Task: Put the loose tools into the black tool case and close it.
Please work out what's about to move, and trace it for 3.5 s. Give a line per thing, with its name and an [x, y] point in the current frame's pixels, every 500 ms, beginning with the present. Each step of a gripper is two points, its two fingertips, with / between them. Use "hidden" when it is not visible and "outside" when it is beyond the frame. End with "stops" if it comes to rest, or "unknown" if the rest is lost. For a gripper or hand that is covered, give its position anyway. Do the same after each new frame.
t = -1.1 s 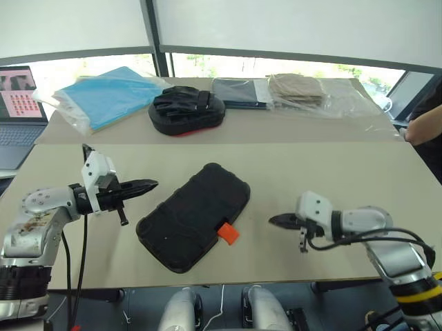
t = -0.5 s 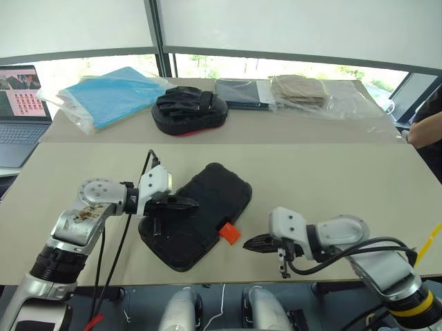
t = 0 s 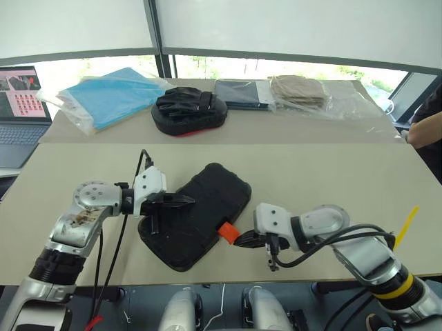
black tool case with orange latch: [195, 217] [195, 217] [193, 217] [192, 218] [189, 218] [187, 217] [184, 216] [183, 215]
right gripper: [233, 242]/[234, 244] [244, 242]/[244, 244] [236, 239]/[237, 241] [229, 235]/[230, 237] [222, 233]/[223, 235] [219, 233]/[220, 235] [215, 233]/[216, 235] [215, 232]/[215, 234]

